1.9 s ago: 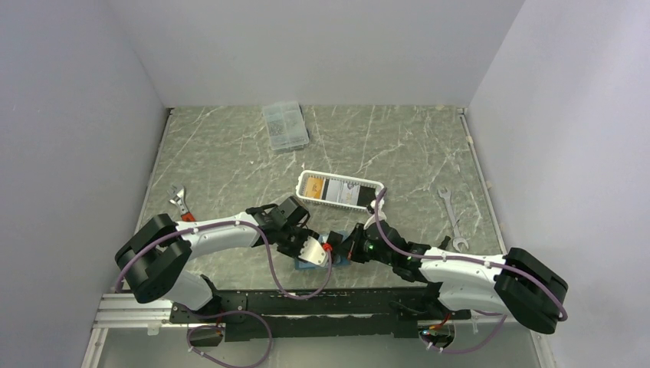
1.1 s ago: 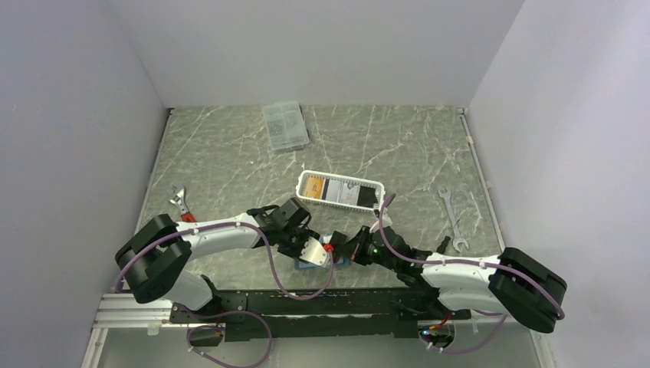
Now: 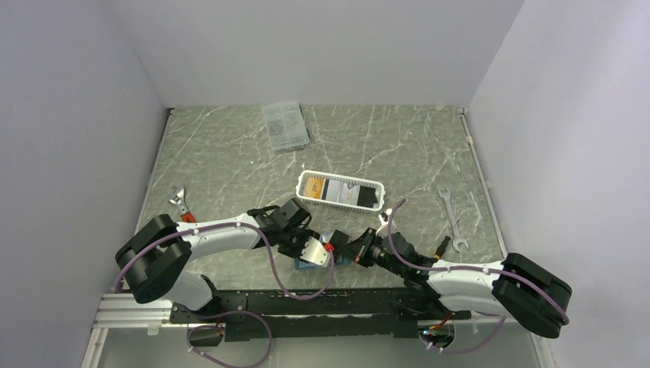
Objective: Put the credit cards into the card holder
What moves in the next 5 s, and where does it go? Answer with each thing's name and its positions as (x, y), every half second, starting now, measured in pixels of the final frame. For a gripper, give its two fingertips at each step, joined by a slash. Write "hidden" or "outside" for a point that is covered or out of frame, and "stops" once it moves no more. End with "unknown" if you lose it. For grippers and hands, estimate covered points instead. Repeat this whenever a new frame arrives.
black credit card: (339, 241) (338, 242) (337, 243) (337, 243) (337, 242) (334, 240) (335, 241) (332, 244) (331, 247) stops

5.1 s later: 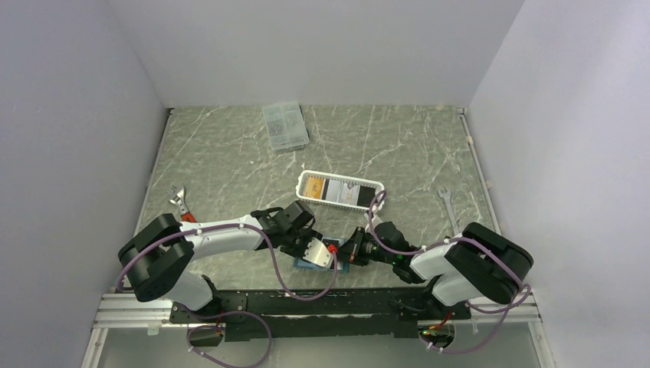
black credit card: (329, 249) (328, 250) (327, 250) (326, 251) hidden hidden hidden (314, 256) (315, 254) stops
robot's left gripper: (305, 240)/(301, 250) (305, 240)/(301, 250) (305, 240)/(301, 250) (305, 240)/(301, 249) (305, 239)/(301, 249) (305, 239)/(301, 249) (305, 239)/(301, 249) (305, 238)/(301, 248) (303, 231)/(301, 241) (295, 186)/(296, 197) (315, 174)/(318, 180)
robot's right gripper: (331, 255)/(331, 255) (330, 255)/(330, 255) (330, 255)/(330, 255) (330, 256)/(330, 256) (326, 256)/(326, 256) (324, 259)/(332, 260) (317, 255)/(326, 256) (314, 255)/(321, 256) (326, 238)/(339, 242) (349, 175)/(367, 180) (350, 184)/(365, 188)

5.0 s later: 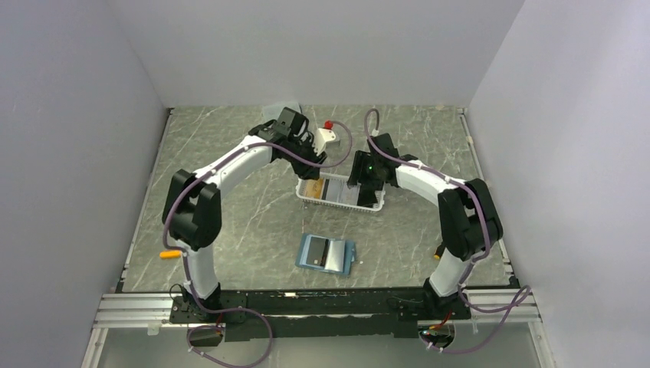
silver card with black stripe: (333, 190) (333, 190) (333, 190) (333, 190) (333, 190) (335, 190) (337, 189) (339, 185) (341, 178) (339, 176) (338, 173)
robot's left gripper: (316, 172)/(319, 178) (320, 176)/(323, 180) (318, 181)/(321, 185) (319, 182)/(322, 186) (320, 181)/(323, 186) (323, 182)/(325, 186) (325, 183)/(327, 188) (315, 180)/(318, 185) (322, 163)/(327, 170) (331, 181)/(335, 185) (333, 182)/(333, 182)
robot's right gripper: (349, 183)/(364, 187) (342, 180)/(355, 184) (331, 185)/(341, 188) (331, 186)/(338, 189) (333, 186)/(338, 189) (335, 189)/(338, 191) (337, 192)/(337, 192) (340, 188)/(340, 188) (343, 179)/(343, 179) stops

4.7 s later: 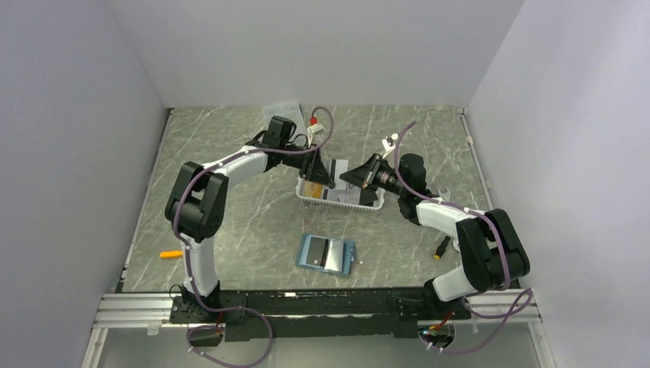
silver card with black stripe: (338, 174) (337, 173) (334, 171) (335, 172) (336, 175) (336, 172) (335, 171) (334, 171) (332, 175) (331, 180) (342, 187)
robot's left gripper: (333, 183)/(334, 185) (333, 180)/(333, 181) (332, 183)/(332, 183) (331, 181)/(331, 181) (329, 180)/(329, 180) (328, 175)/(328, 175) stops
robot's right gripper: (341, 176)/(342, 176) (339, 176)/(341, 177) (337, 173)/(338, 175) (339, 175)/(340, 176) (340, 181)/(341, 182) (342, 179)/(344, 180) (343, 171)/(346, 173) (339, 164)/(340, 165) (342, 170)/(342, 171) (342, 177)/(343, 177) (353, 186)/(353, 186)

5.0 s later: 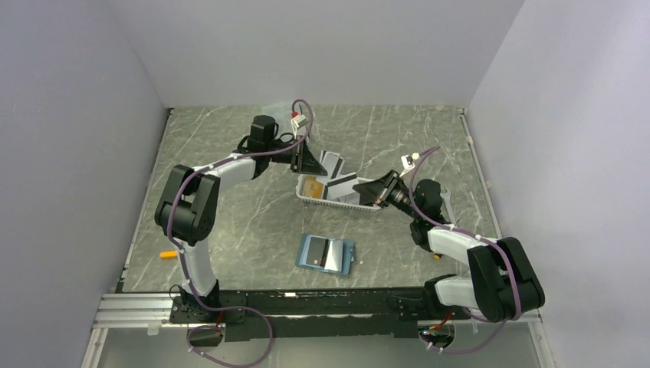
silver card with black stripe: (343, 187) (347, 191) (350, 196) (347, 195) (345, 189) (342, 186) (343, 178) (343, 172) (343, 171) (341, 174) (339, 180)
silver card with black stripe: (330, 166) (330, 175) (336, 183) (335, 190) stops
robot's left gripper: (326, 173)/(326, 173) (330, 185)/(331, 185) (327, 185)/(340, 187) (332, 175)/(336, 182) (334, 185)/(335, 192) (335, 195)/(335, 195) (337, 191)/(337, 191) (335, 184)/(335, 184) (333, 182)/(332, 182) stops
robot's right gripper: (354, 186)/(354, 186) (360, 192)/(360, 192) (368, 195)/(368, 195) (359, 193)/(359, 193) (356, 188)/(356, 188) (351, 184)/(351, 184) (344, 189)/(346, 189) (342, 176)/(342, 176) (343, 176)/(343, 176) (339, 178)/(339, 178) (339, 183)/(339, 183)

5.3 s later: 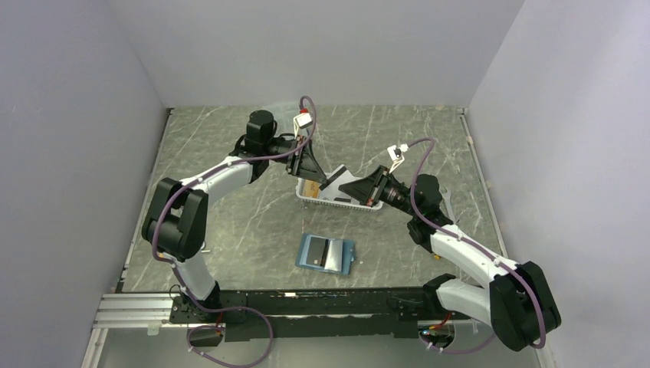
silver card with black stripe: (337, 183) (338, 183) (339, 182) (336, 189) (333, 197) (335, 195) (339, 190) (340, 203) (339, 224) stops
robot's left gripper: (326, 181)/(326, 181) (328, 179)/(327, 179) (331, 187)/(331, 188) (331, 180)/(329, 183) (329, 181)/(327, 182) (328, 183)/(327, 184) (327, 182)/(327, 182) (326, 181)/(326, 181) (325, 185)/(325, 185) (323, 194)/(323, 194) (328, 188)/(328, 188)
robot's right gripper: (340, 186)/(340, 186) (339, 185)/(340, 185) (339, 178)/(340, 178) (337, 182)/(337, 182) (332, 192)/(332, 192) (337, 187)/(337, 187) (340, 184)/(340, 184) (347, 181)/(348, 182) (346, 187)/(346, 187) (347, 195)/(354, 197) (350, 184)/(358, 187)

